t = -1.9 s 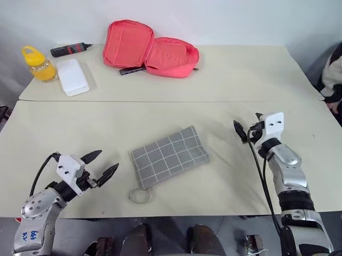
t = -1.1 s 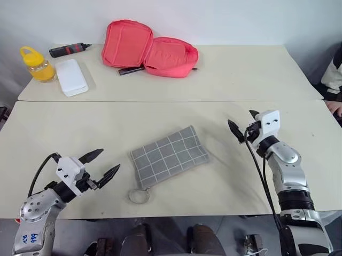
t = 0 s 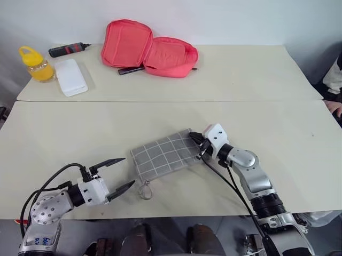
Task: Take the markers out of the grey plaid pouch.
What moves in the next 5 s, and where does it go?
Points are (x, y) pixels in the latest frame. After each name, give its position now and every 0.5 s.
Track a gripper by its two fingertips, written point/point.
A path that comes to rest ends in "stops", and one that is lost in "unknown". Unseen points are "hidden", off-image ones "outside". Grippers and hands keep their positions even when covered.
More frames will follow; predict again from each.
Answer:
grey plaid pouch: (167, 155) (167, 155) (166, 149) (165, 144) (162, 129) (165, 124) (162, 129) (160, 132) (162, 130) (164, 131) (171, 135)
left gripper: (126, 158)/(135, 180) (138, 153)/(145, 176) (140, 151)/(143, 165) (143, 150)/(142, 153) (145, 136)/(144, 140) (148, 132)/(147, 135) (140, 135)/(140, 139) (134, 138)/(134, 142) (137, 136)/(137, 140) (140, 136)/(140, 140) (152, 140)/(152, 144)
right gripper: (189, 134)/(191, 133) (190, 134)/(192, 133) (188, 126)/(195, 120) (187, 118)/(197, 107) (167, 145)/(176, 132) (160, 154)/(166, 147) (186, 142)/(189, 138) (206, 133)/(208, 129) (194, 129)/(195, 127) (185, 134)/(186, 131) (170, 139)/(171, 135)

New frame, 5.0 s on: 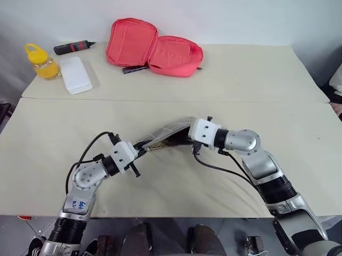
grey plaid pouch: (171, 135) (174, 136) (180, 133) (186, 135) (190, 137) (188, 138) (188, 139) (195, 143) (196, 148) stops
black marker with red cap: hidden (178, 131) hidden hidden hidden hidden hidden (201, 147) hidden hidden hidden
left gripper: (152, 140)/(152, 144) (151, 141)/(152, 145) (156, 140)/(157, 143) (166, 145)/(167, 148) (173, 150)/(174, 152) (169, 145)/(170, 147) (168, 147)/(169, 149) (172, 150)/(174, 153) stops
right gripper: (170, 139)/(171, 135) (168, 140)/(171, 129) (169, 138)/(171, 131) (174, 142)/(175, 135) (177, 146)/(178, 138) (175, 142)/(176, 138) (175, 143)/(176, 137) (184, 147)/(185, 136) (185, 149)/(185, 143) (184, 150)/(184, 145) (182, 150)/(183, 145)

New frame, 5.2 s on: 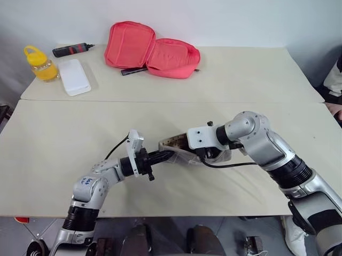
grey plaid pouch: (195, 150) (199, 150) (203, 150) (206, 151) (207, 149) (206, 142) (203, 139) (204, 138) (205, 135) (203, 134) (201, 133)
left gripper: (174, 151)/(175, 153) (175, 149)/(177, 151) (177, 147)/(178, 149) (177, 148)/(179, 151) (178, 149)/(180, 151) (179, 143)/(181, 145) (177, 142)/(179, 144) (178, 143)/(180, 145) (180, 141)/(181, 144) (177, 140)/(179, 143) (175, 138)/(176, 141)
right gripper: (182, 149)/(182, 145) (186, 149)/(186, 145) (190, 149)/(190, 145) (192, 150)/(192, 146) (194, 149)/(195, 145) (194, 145)/(195, 139) (191, 143)/(191, 134) (190, 141)/(191, 135) (191, 139)/(191, 133) (189, 138)/(189, 133) (187, 136)/(187, 132)

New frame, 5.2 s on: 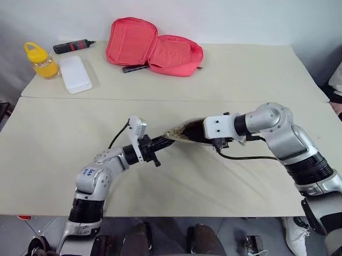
grey plaid pouch: (200, 132) (201, 139) (204, 148) (203, 148) (203, 148) (204, 147) (200, 138) (194, 125) (188, 116) (177, 111) (170, 111)
black marker with red cap: hidden hidden hidden hidden hidden hidden hidden (197, 122) (206, 117) (222, 122) (231, 127)
left gripper: (174, 138)/(175, 140) (177, 144)/(179, 146) (182, 151)/(184, 154) (181, 152)/(183, 154) (181, 151)/(183, 153) (182, 151)/(184, 153) (177, 141)/(178, 143) (170, 129)/(171, 130) (163, 121)/(165, 122) (154, 118)/(155, 120) (149, 119)/(150, 121)
right gripper: (186, 135)/(186, 132) (189, 142)/(189, 138) (194, 150)/(194, 146) (190, 152)/(191, 146) (189, 152)/(190, 148) (194, 148)/(194, 145) (198, 140)/(199, 136) (202, 131)/(203, 126) (212, 122)/(213, 116) (226, 125)/(228, 120) (232, 128)/(235, 118)

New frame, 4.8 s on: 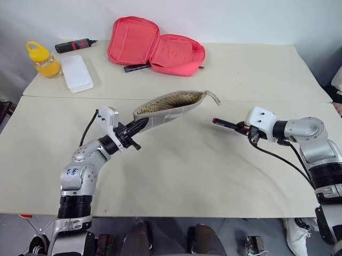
grey plaid pouch: (169, 109) (172, 113) (185, 125) (197, 141) (196, 144) (198, 146) (196, 146) (195, 146) (194, 146) (170, 132) (141, 115)
pale blue marker with green cap: hidden hidden hidden hidden hidden hidden hidden hidden hidden (206, 143) (217, 140)
left gripper: (148, 117)/(149, 119) (150, 122)/(152, 123) (163, 133)/(165, 135) (178, 147)/(180, 149) (176, 149)/(178, 150) (178, 150)/(180, 153) (175, 150)/(177, 153) (174, 150)/(175, 152) (174, 150)/(176, 151) (149, 137)/(151, 140) (118, 123)/(120, 125)
right gripper: (235, 130)/(237, 124) (227, 125)/(233, 109) (210, 111)/(212, 104) (190, 139)/(190, 135) (187, 147)/(187, 142) (186, 151)/(185, 145) (185, 153)/(185, 146) (182, 152)/(182, 147) (183, 148)/(183, 145) (196, 144)/(196, 138) (209, 143)/(210, 135)

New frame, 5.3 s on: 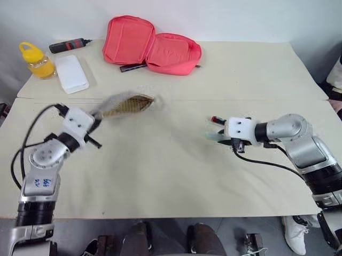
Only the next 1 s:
grey plaid pouch: (123, 106) (128, 113) (130, 116)
left gripper: (99, 114)/(102, 116) (110, 119)/(126, 134) (88, 146)/(108, 156)
right gripper: (217, 142)/(218, 132) (203, 146)/(208, 122) (220, 154)/(236, 137)

